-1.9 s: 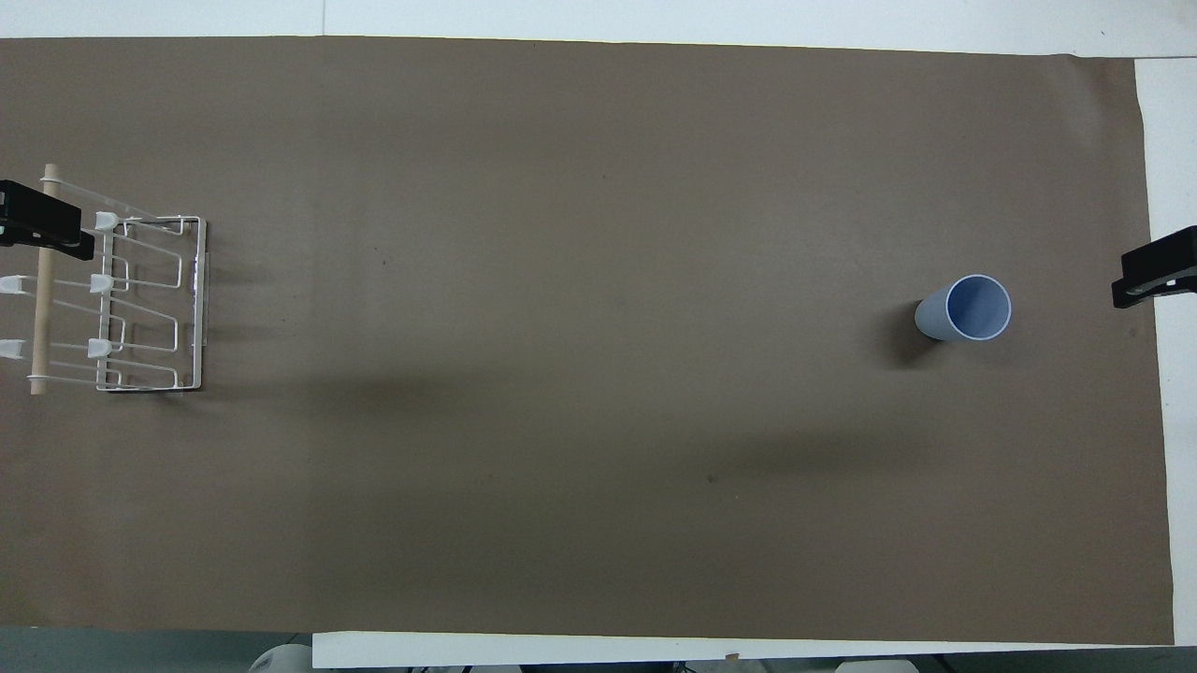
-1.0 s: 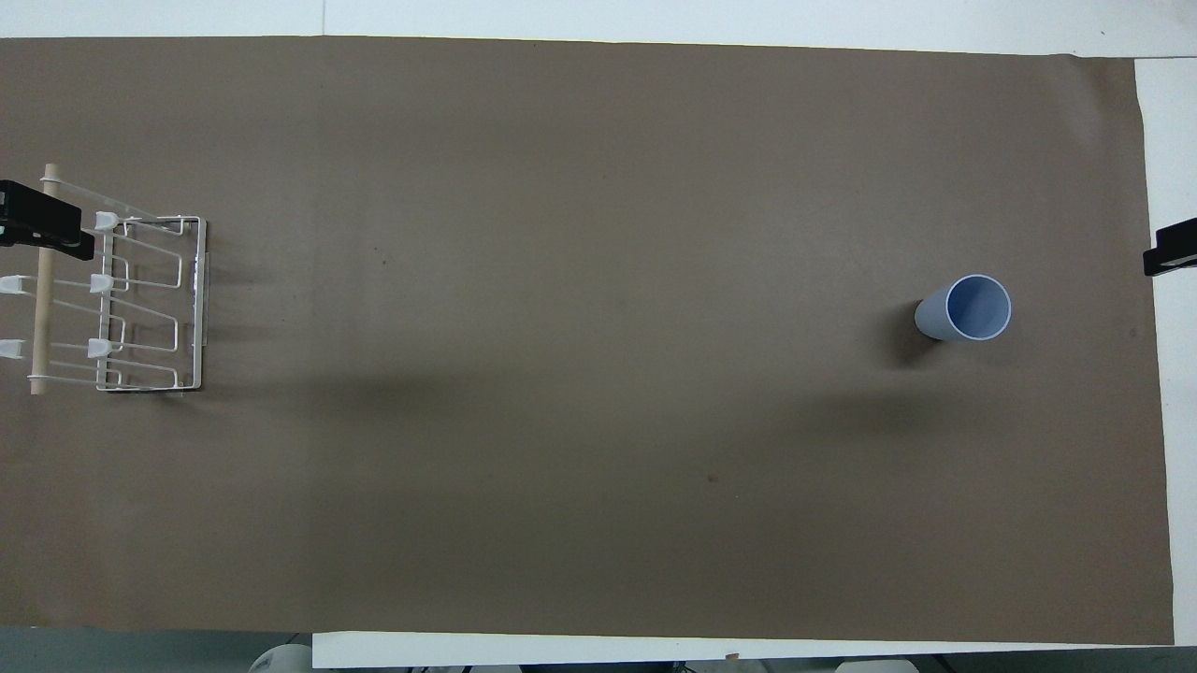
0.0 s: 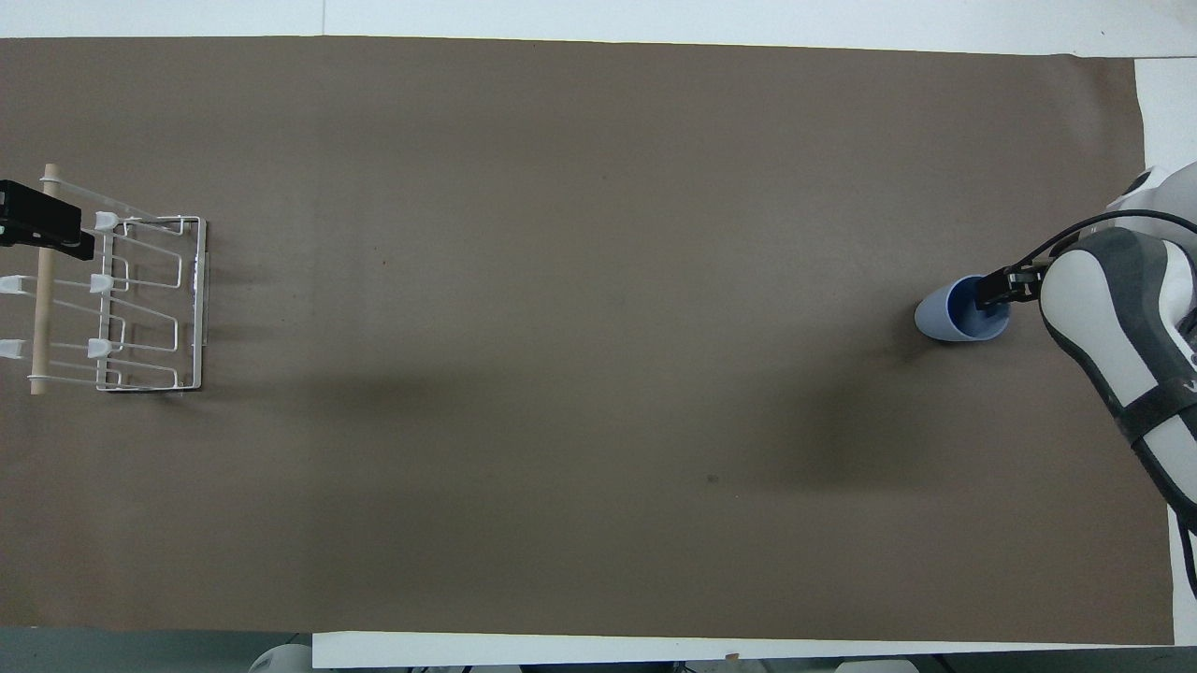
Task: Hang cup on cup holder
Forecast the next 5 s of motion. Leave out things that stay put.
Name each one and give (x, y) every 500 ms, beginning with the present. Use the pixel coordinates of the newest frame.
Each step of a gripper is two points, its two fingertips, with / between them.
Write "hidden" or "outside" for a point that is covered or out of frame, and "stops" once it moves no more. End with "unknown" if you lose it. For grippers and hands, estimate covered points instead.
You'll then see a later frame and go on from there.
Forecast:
light blue cup: (965, 308) (965, 307) (947, 296) (873, 268) (802, 234) (686, 236) (633, 241) (592, 253) (581, 259) (577, 261) (588, 252)
robot's left gripper: (81, 247)/outside (81, 247)/outside (81, 247)/outside (81, 247)/outside (83, 246)/outside (260, 236)/(178, 295) (407, 201)/(378, 303) (487, 176)/(488, 282) (548, 193)/(555, 299) (548, 205)/(555, 305) (572, 205)/(578, 295)
robot's right gripper: (1042, 300)/(979, 303) (998, 302)/(978, 305) (968, 295)/(965, 295) (890, 276)/(887, 276) (814, 258)/(812, 256) (673, 276)/(673, 272) (637, 278)/(636, 274) (595, 292)/(595, 288) (584, 297)/(583, 293) (585, 296)/(584, 293) (591, 289)/(591, 286)

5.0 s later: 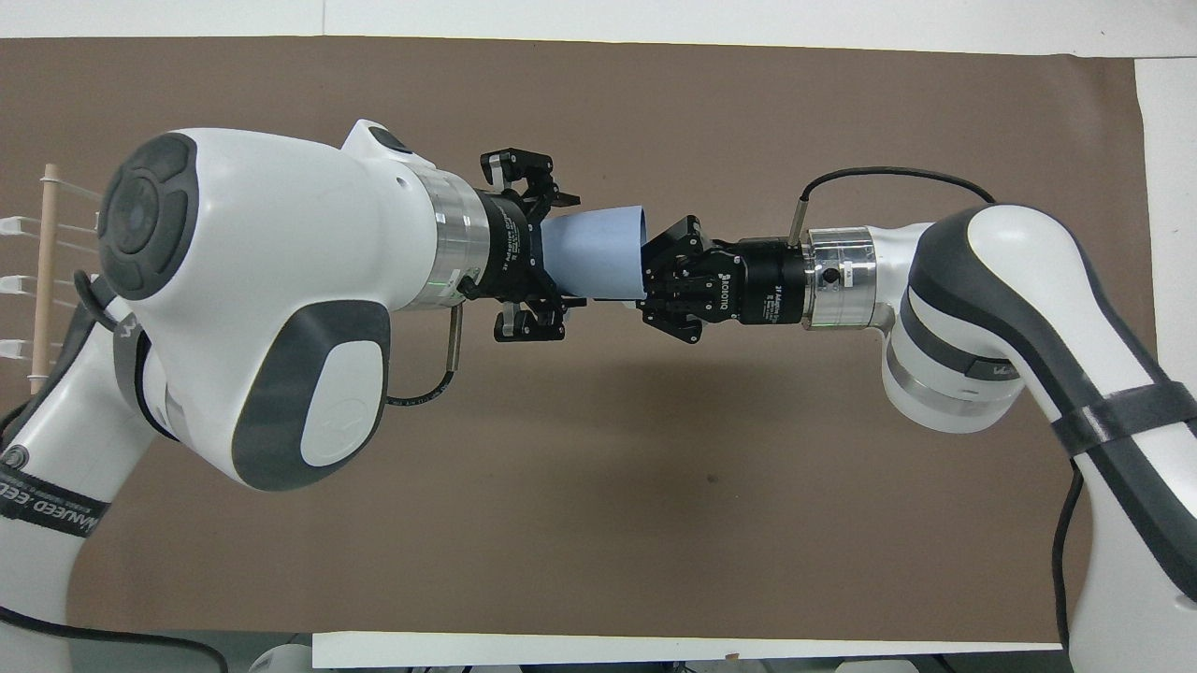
light blue cup: (587, 252) (593, 252) (580, 254) (374, 254) hidden hidden hidden hidden hidden hidden (140, 239)
robot's left gripper: (569, 203)/(575, 295) (579, 213)/(584, 291) (565, 218)/(570, 296) (347, 217)/(347, 290) (58, 151)/(59, 231) (31, 170)/(14, 239) (45, 168)/(20, 232) (45, 160)/(24, 224) (82, 187)/(62, 247) (79, 170)/(52, 244) (0, 110)/outside
robot's right gripper: (591, 289)/(591, 286) (595, 287)/(595, 283) (640, 316)/(618, 273) (812, 309)/(759, 278) (1078, 296)/(990, 282) outside/(1142, 296) outside/(1109, 286) outside/(1123, 287) stops

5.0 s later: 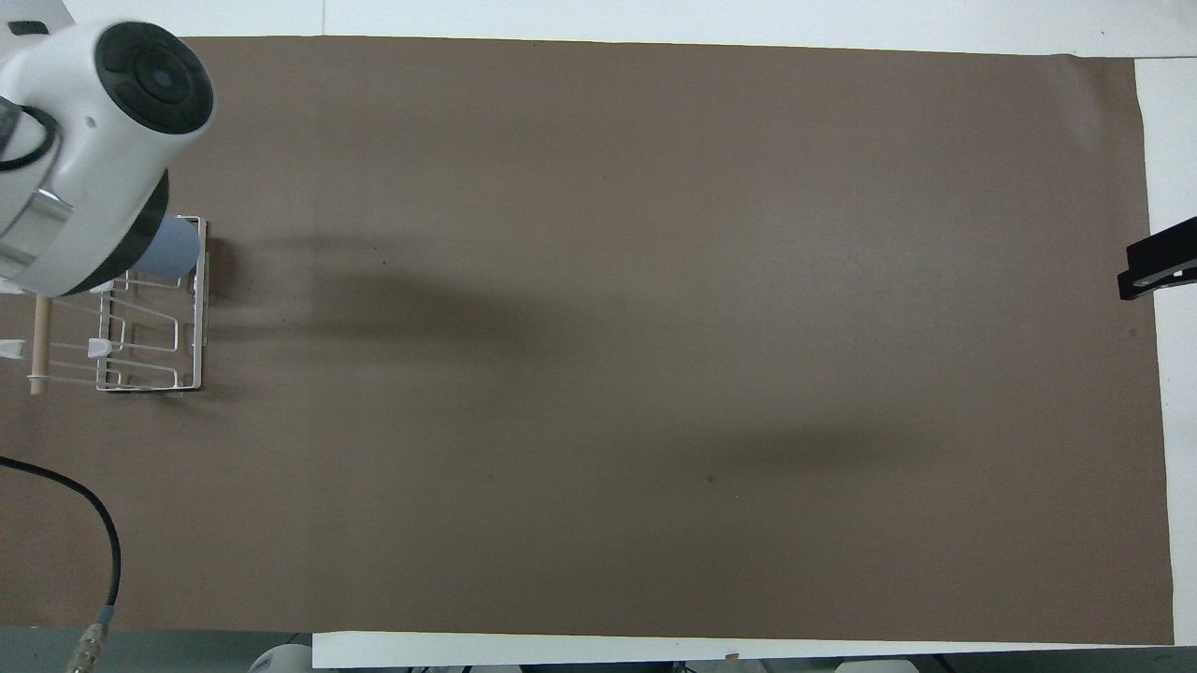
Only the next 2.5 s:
robot's left gripper: outside (18, 167)/outside (125, 229)/(20, 267) (108, 267)/outside (95, 268)/outside (93, 299)/outside

